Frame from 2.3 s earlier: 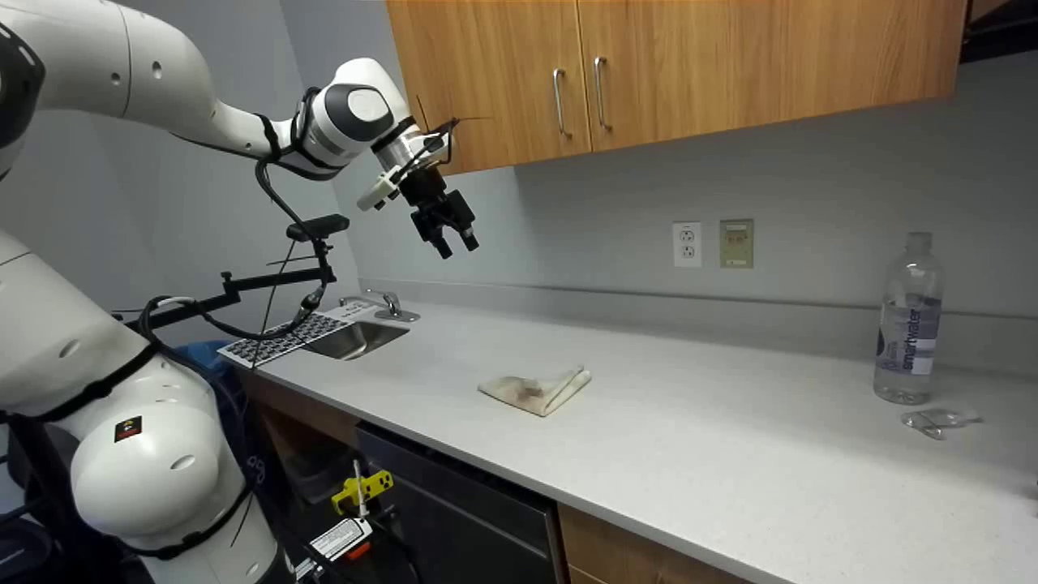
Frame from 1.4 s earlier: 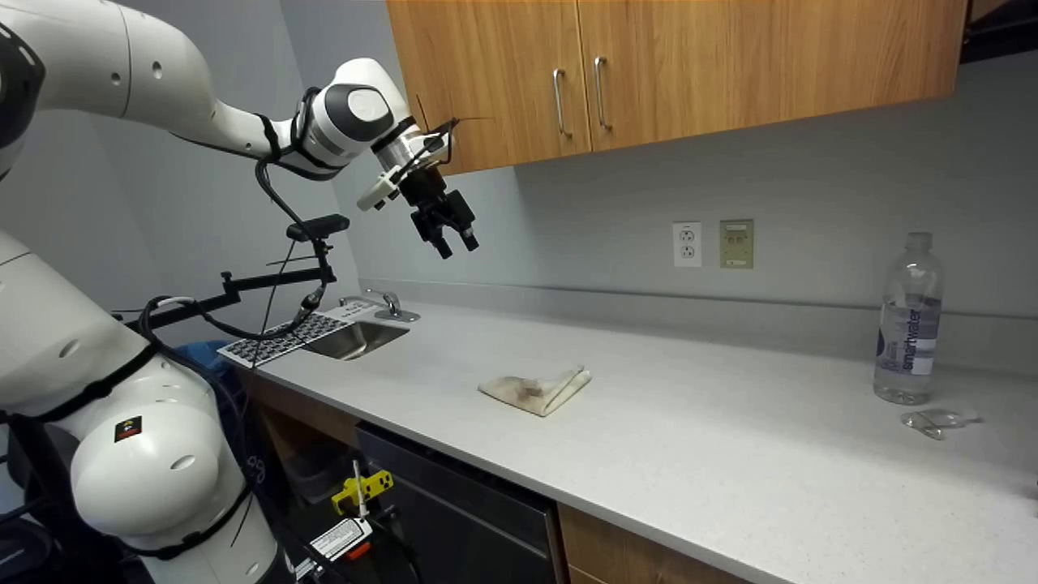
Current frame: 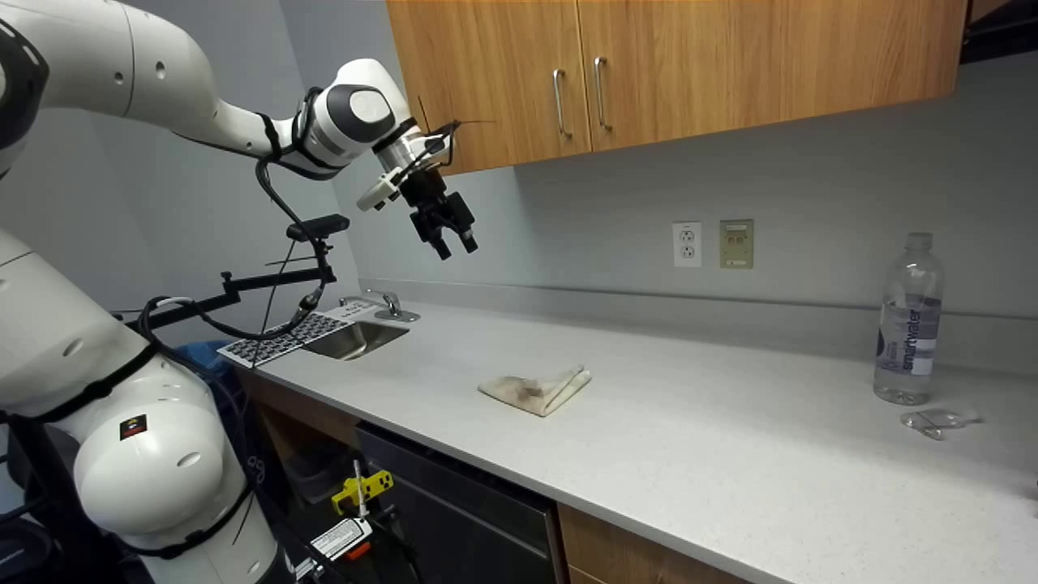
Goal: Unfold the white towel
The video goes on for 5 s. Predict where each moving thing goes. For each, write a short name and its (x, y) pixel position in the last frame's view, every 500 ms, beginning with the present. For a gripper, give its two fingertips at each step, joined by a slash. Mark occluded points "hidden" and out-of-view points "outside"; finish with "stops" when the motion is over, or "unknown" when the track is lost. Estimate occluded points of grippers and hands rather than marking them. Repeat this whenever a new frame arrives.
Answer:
gripper: (474, 249)/(450, 257) (473, 251)/(449, 258) (495, 325)/(469, 324) (498, 338)/(473, 335) (501, 341)/(475, 338) (529, 339)/(501, 339) (536, 341)/(508, 341) (543, 349)/(515, 349) (556, 353)/(530, 355) (573, 356)/(548, 354) (575, 366)/(550, 361)

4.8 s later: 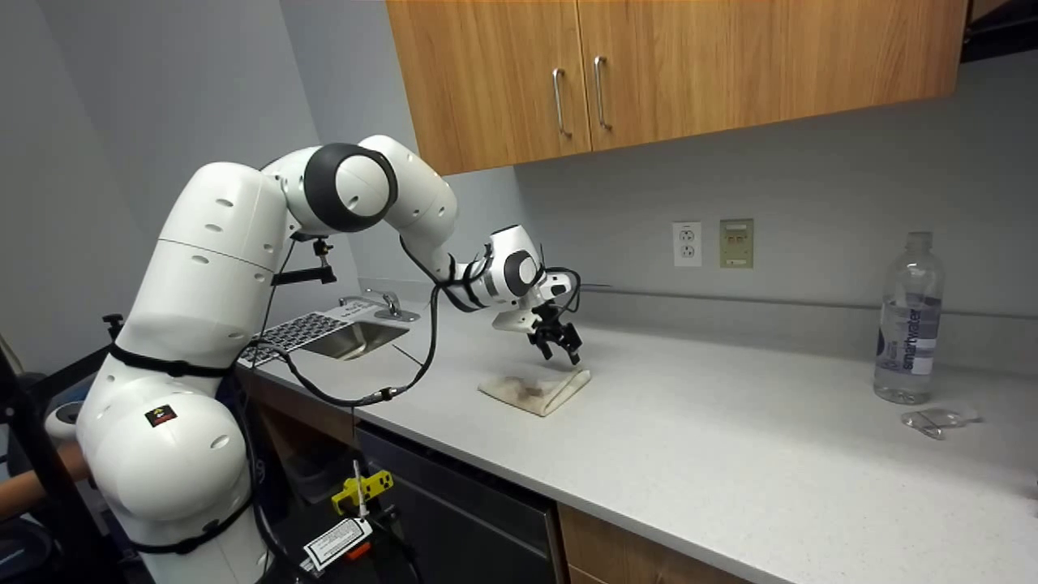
stained white towel: (537, 389) (537, 389) (535, 391) (532, 387) (530, 383) (527, 380) (522, 392) (517, 407) stops
gripper: (576, 362)/(551, 358) (576, 371)/(553, 367) (570, 371)/(563, 370) (564, 363)/(563, 363) (562, 326)/(560, 326) (525, 332)/(524, 332) (495, 366)/(494, 366) (497, 389)/(486, 388) (498, 375)/(473, 377) (501, 357)/(473, 361) (511, 371)/(486, 370)

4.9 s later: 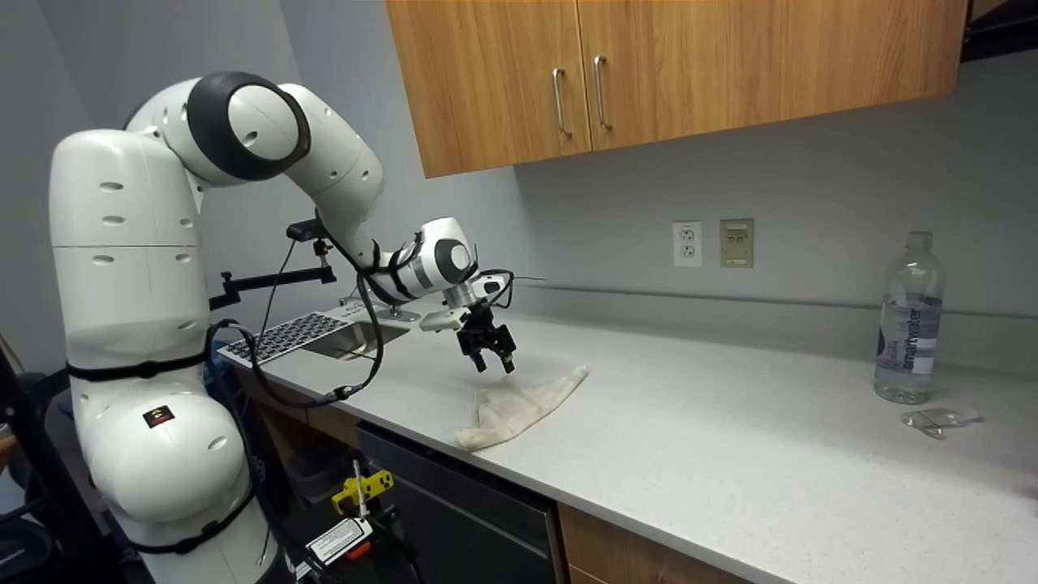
stained white towel: (516, 409) (516, 409) (516, 409) (516, 408) (516, 407) (516, 408) (517, 413) (525, 415) (543, 414) stops
gripper: (510, 370)/(484, 370) (522, 375)/(504, 369) (520, 385)/(508, 379) (521, 384)/(516, 381) (520, 380)/(519, 380) (521, 384)/(520, 384) (561, 385)/(560, 385) (589, 376)/(589, 377) (598, 363)/(591, 374) (591, 356)/(576, 383) (579, 377)/(566, 388)

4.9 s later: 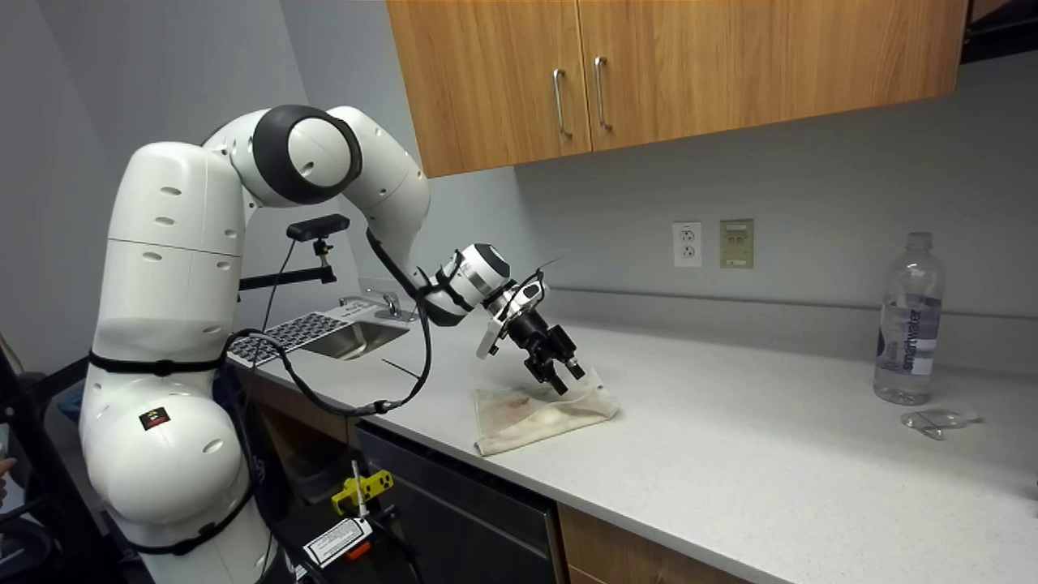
gripper: (581, 375)/(566, 391) (565, 382)/(561, 384) (544, 382)/(539, 382) (527, 402)/(523, 397) (540, 413)/(538, 404) (556, 414)/(555, 405) (556, 421)/(556, 417) (556, 421)/(555, 416) (555, 423)/(554, 408) (559, 430)/(558, 418) (559, 430)/(558, 416)

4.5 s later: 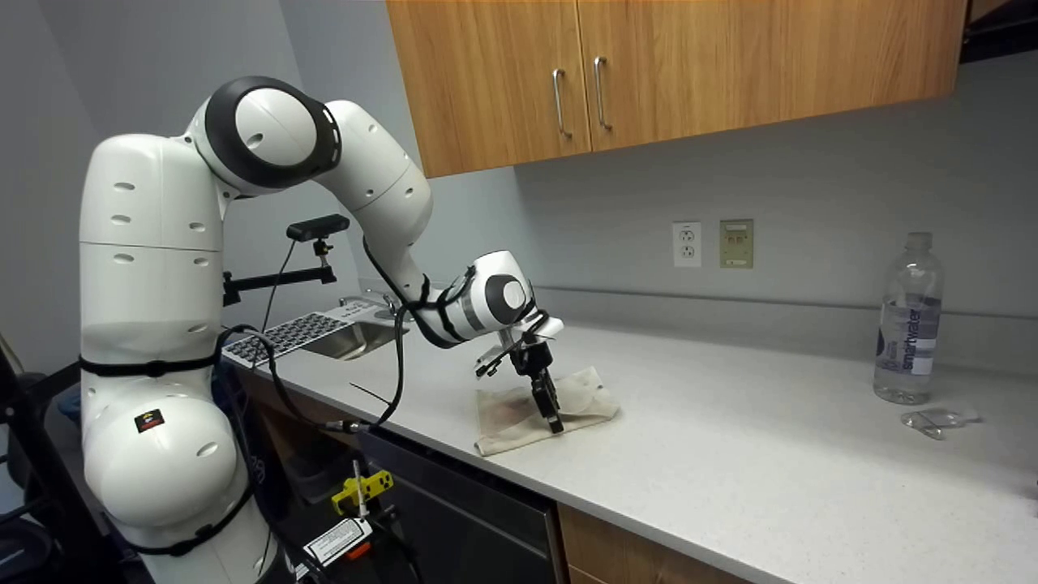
stained white towel: (543, 412) (543, 412) (543, 412) (543, 412) (543, 412) (543, 413) (542, 416) (540, 419) (539, 425) stops
gripper: (559, 430)/(558, 418) (559, 430)/(558, 417) (557, 431)/(556, 414) (557, 428)/(556, 413) (556, 430)/(556, 425) (555, 430)/(555, 429) (555, 434)/(554, 433) (547, 445)/(538, 441) (551, 442)/(537, 446) (560, 430)/(550, 451) (561, 414)/(550, 433)

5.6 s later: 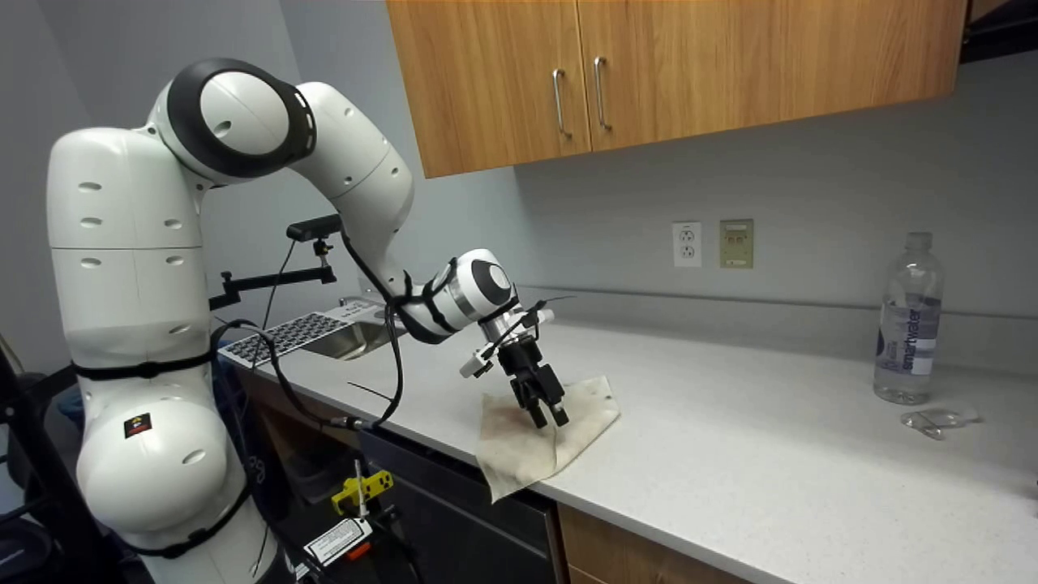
stained white towel: (539, 433) (539, 433) (539, 433) (539, 433) (539, 433) (539, 433) (543, 433) (549, 432) (553, 432) (554, 435) (561, 437)
gripper: (564, 423)/(544, 426) (560, 433)/(537, 436) (565, 433)/(542, 441) (565, 433)/(542, 440) (565, 433)/(542, 440) (565, 434)/(542, 441) (578, 439)/(555, 449) (595, 434)/(574, 445) (600, 427)/(579, 440) (615, 416)/(594, 431) (639, 414)/(627, 433)

